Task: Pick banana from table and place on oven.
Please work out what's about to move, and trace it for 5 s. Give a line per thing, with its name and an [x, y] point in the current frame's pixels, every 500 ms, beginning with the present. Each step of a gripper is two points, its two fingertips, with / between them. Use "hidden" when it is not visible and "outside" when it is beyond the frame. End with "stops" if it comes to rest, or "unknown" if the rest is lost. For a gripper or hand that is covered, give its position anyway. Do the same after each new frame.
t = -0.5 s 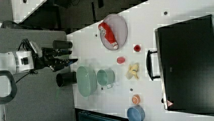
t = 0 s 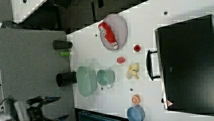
peeled banana plush toy: [133, 71] [133, 71] [133, 71] [133, 71] [133, 71] [133, 70] [124, 70] [104, 72] [84, 73] [92, 72] [109, 72]
black robot gripper: [61, 98]/[69, 115] [80, 87]/[88, 102] [99, 76]/[107, 89] [114, 71]/[122, 83] [126, 69]/[134, 80] [130, 68]/[136, 75] [123, 69]/[126, 72] [103, 70]/[107, 74] [83, 71]/[88, 75] [90, 71]/[96, 76] [106, 70]/[113, 76]

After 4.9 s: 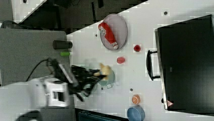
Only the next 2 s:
peeled banana plush toy: [103, 72] [130, 72] [157, 73] [172, 73] [171, 74]
black robot gripper: [100, 70]/[106, 76] [124, 69]/[133, 77] [148, 69]/[159, 78] [149, 66]/[162, 76] [119, 62]/[133, 71]

